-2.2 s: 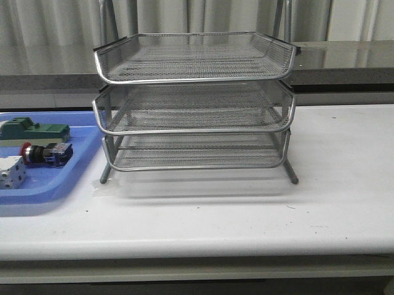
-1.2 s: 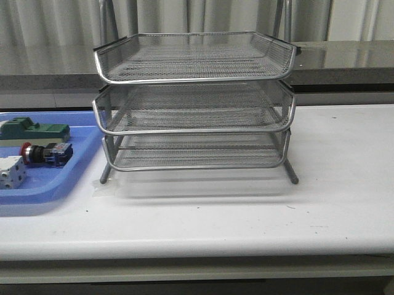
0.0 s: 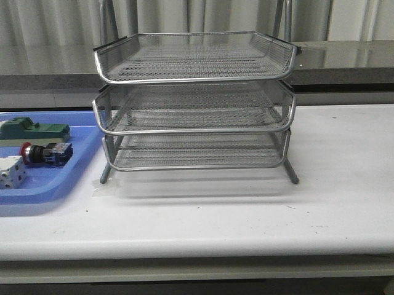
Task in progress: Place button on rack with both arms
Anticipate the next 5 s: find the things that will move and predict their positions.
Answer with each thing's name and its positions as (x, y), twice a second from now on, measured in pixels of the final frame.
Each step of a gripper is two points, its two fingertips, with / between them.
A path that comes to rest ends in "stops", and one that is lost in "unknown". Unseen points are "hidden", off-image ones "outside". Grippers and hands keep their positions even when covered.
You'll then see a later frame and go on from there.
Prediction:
silver mesh tray: (195, 108) (195, 108) (195, 108) (195, 108) (195, 108) (195, 108) (194, 108) (193, 109) (192, 121) (191, 139) (192, 141)
robot's right gripper: outside outside (393, 81)/outside (314, 98)/(344, 129) (274, 101)/(296, 131) (258, 107)/(276, 137) (259, 125)/(265, 136) (258, 129)/(263, 139) (263, 161)/(268, 171) (284, 201)/(290, 213) (278, 199)/(306, 244)

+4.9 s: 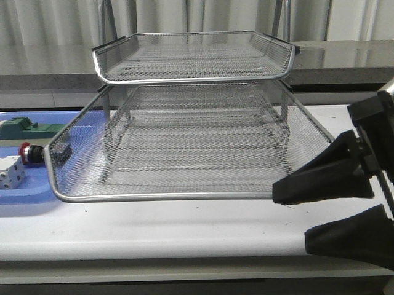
robot's right gripper: (278, 202)/(304, 246) (319, 238)/(360, 273) outside outside outside outside stops

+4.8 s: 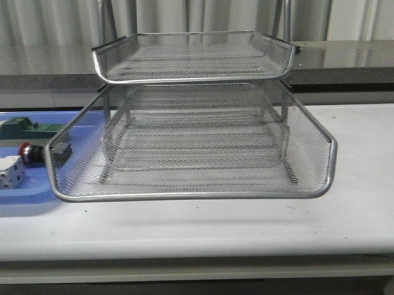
red-capped push button: (46, 154) (46, 154) (46, 154) (46, 154) (46, 154) (46, 154) (46, 153) (44, 153) (43, 137) (37, 98) (25, 55)
robot's left gripper: outside outside outside outside/(15, 111) (35, 120)/(39, 139) (41, 139)/(43, 159) (46, 154)/(48, 175) (49, 155)/(50, 168) (50, 145)/(51, 154) (46, 101)/(50, 108) (18, 57)/(26, 63)

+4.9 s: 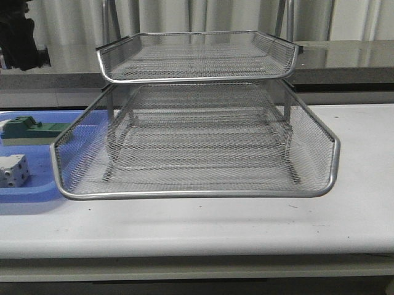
red-capped push button: (24, 58) (30, 30) (78, 23) (153, 70) (182, 115) (189, 131) (192, 137) stops
robot's left gripper: (23, 60)/(30, 67) outside/(6, 31) (99, 25)/(104, 31) (168, 79)/(173, 88) (191, 121)/(197, 133) (190, 117)/(201, 137) (186, 70)/(200, 82) outside outside outside outside

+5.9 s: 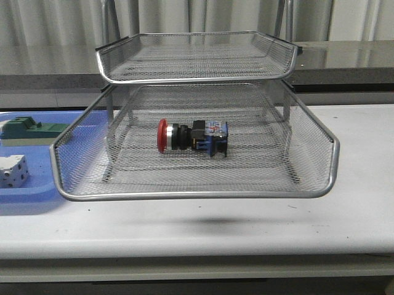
red-capped push button: (192, 137) (192, 137) (192, 137) (192, 137) (192, 137) (192, 136) (195, 129) (196, 114) (196, 103) stops
silver mesh tray: (195, 141) (195, 141) (195, 141) (195, 141) (195, 141) (195, 139) (196, 133) (196, 119) (196, 110) stops
robot's right gripper: outside outside outside (385, 144)/(385, 144) (270, 225)/(270, 225) (230, 240)/(230, 240) (213, 218)/(213, 218) (212, 187)/(212, 187) (219, 153)/(219, 153) (216, 131)/(216, 131) (308, 48)/(308, 48)

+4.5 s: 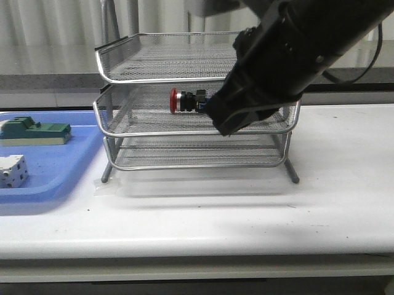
robot's right gripper: (216, 131)/(216, 131) (308, 48)/(308, 48) outside outside outside outside outside outside outside stops

